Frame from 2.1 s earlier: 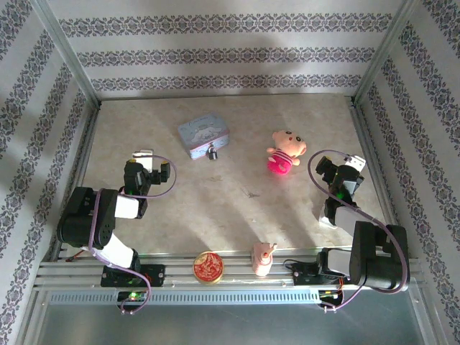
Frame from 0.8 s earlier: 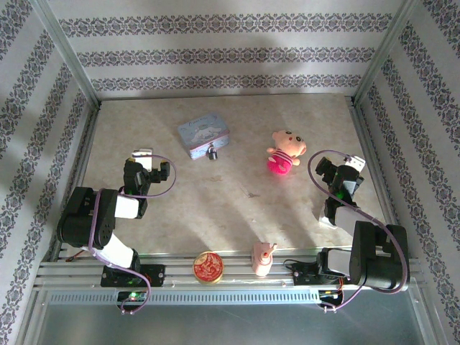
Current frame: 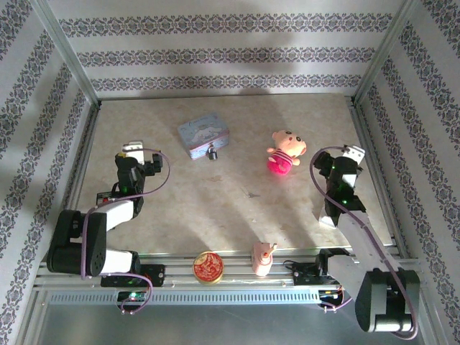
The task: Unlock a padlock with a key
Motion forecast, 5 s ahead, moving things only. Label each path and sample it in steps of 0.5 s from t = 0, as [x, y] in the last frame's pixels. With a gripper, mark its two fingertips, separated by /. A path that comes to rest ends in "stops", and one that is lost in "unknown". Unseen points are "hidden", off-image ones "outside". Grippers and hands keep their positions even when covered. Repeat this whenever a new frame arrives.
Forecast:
small silver key: [252, 195] [252, 195] [252, 195] [252, 195] hidden hidden hidden hidden hidden [230, 151] [230, 149]
robot's left gripper: [129, 151]/[154, 149] [129, 148]/[153, 141] [131, 148]/[153, 140] [134, 140]/[156, 132] [137, 146]/[159, 138] [137, 147]/[159, 138] [137, 149]/[160, 141] [155, 145]/[175, 142] [203, 152]/[212, 159] [220, 151]/[226, 162] [224, 149]/[232, 160]
robot's right gripper: [325, 151]/[347, 161] [270, 163]/[292, 165] [248, 176]/[265, 176] [242, 188]/[252, 188] [245, 192]/[252, 192] [248, 194]/[252, 194] [246, 189]/[246, 189] [234, 158]/[235, 158] [231, 149]/[231, 149] [230, 146]/[230, 146] [230, 144]/[230, 144]

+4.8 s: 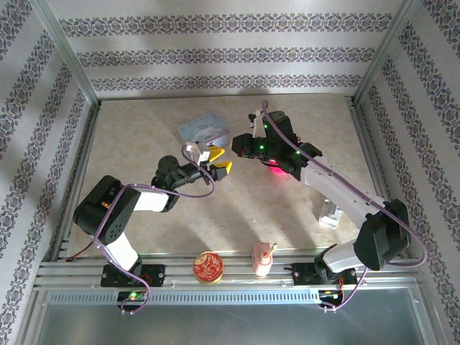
small silver key: [230, 149] [229, 148] [229, 149] [229, 149] [229, 150] [228, 167] [227, 170] [228, 170] [228, 170] [231, 165] [234, 148]
robot's left gripper: [224, 150]/[231, 162] [226, 147]/[232, 156] [229, 147]/[233, 152] [232, 150]/[232, 150] [230, 156]/[231, 156] [227, 174]/[227, 174] [228, 176]/[228, 176] [228, 175]/[228, 176] [227, 175]/[228, 175] [212, 149]/[224, 161] [213, 143]/[225, 146]
robot's right gripper: [230, 145]/[230, 145] [230, 144]/[230, 144] [229, 144]/[229, 144] [229, 143]/[229, 143] [234, 140]/[239, 141] [228, 152]/[233, 149] [227, 165]/[231, 163] [227, 167]/[230, 165] [229, 168]/[229, 168] [232, 162]/[232, 162] [237, 146]/[237, 146]

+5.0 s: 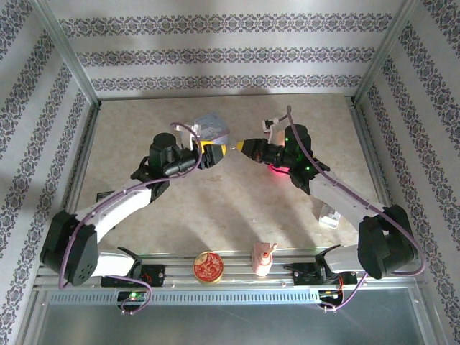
small silver key: [234, 148] [231, 132] [232, 130] [231, 131] [231, 131] [226, 137] [223, 149] [222, 155] [221, 155] [221, 155] [228, 154]
robot's left gripper: [213, 143]/[224, 146] [228, 139]/[232, 139] [227, 132]/[229, 131] [229, 127]/[230, 126] [230, 126]/[230, 126] [222, 127]/[222, 127] [221, 146]/[221, 146] stops
robot's right gripper: [237, 146]/[237, 146] [235, 131]/[235, 131] [235, 129]/[235, 130] [234, 130]/[234, 130] [234, 130]/[234, 131] [240, 139]/[242, 139] [230, 156]/[232, 152] [227, 157]/[228, 153] [224, 156]/[225, 153] [223, 157]/[224, 154] [222, 157]/[222, 157]

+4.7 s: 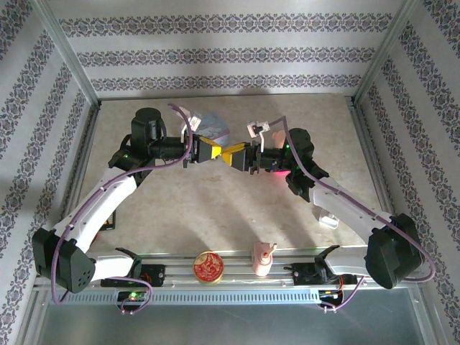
small silver key: [221, 155] [233, 153] [245, 151] [255, 152] [262, 154] [262, 154] [262, 153] [260, 154] [253, 162] [242, 180] [238, 184]
small metal padlock: [212, 153] hidden hidden hidden hidden hidden hidden hidden hidden hidden [223, 168]
light blue tin box: [204, 136] [204, 136] [204, 136] [204, 136] [204, 136] [204, 134] [204, 133] [204, 132] [204, 135] [206, 144] [209, 148]
robot's left gripper: [221, 149]/[221, 149] [220, 146]/[221, 148] [200, 134]/[217, 137] [199, 156]/[222, 152] [203, 152]/[224, 148] [206, 150]/[220, 148] [207, 150]/[218, 148] [210, 149]/[216, 148] [211, 152]/[217, 150] [214, 164]/[220, 161] [221, 170]/[226, 166]
robot's right gripper: [222, 158]/[223, 155] [225, 155]/[225, 155] [249, 147]/[249, 147] [257, 156]/[257, 156] [263, 158]/[264, 158] [264, 156]/[264, 156] [263, 155]/[263, 155] [262, 156]/[263, 156] [255, 165]/[255, 165] [242, 185]/[242, 185] [238, 185]/[238, 185]

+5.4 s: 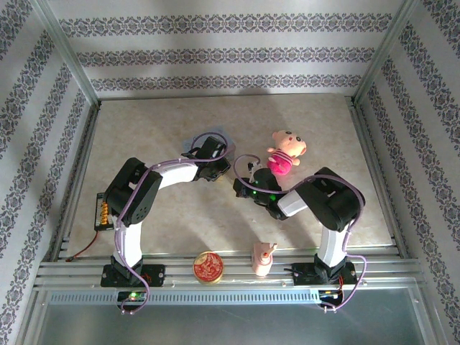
small silver key: [234, 183] [231, 180] [229, 178] [229, 175] [229, 173] [229, 173] stops
robot's right gripper: [233, 182]/[233, 182] [231, 178]/[231, 178] [229, 178]/[229, 178] [229, 177]/[229, 177] [230, 176]/[230, 176] [230, 175]/[230, 175] [230, 173]/[230, 173] stops

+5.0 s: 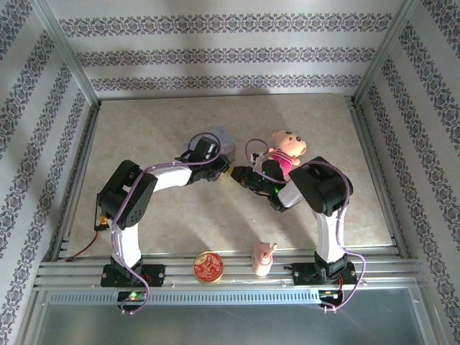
robot's right gripper: [229, 171]/[230, 171] [240, 173]/[243, 175] [229, 173]/[234, 173] [230, 174]/[235, 174] [233, 173]/[237, 173] [230, 174]/[234, 174] [230, 172]/[234, 172] [229, 171]/[231, 172] [229, 171]/[229, 171] stops

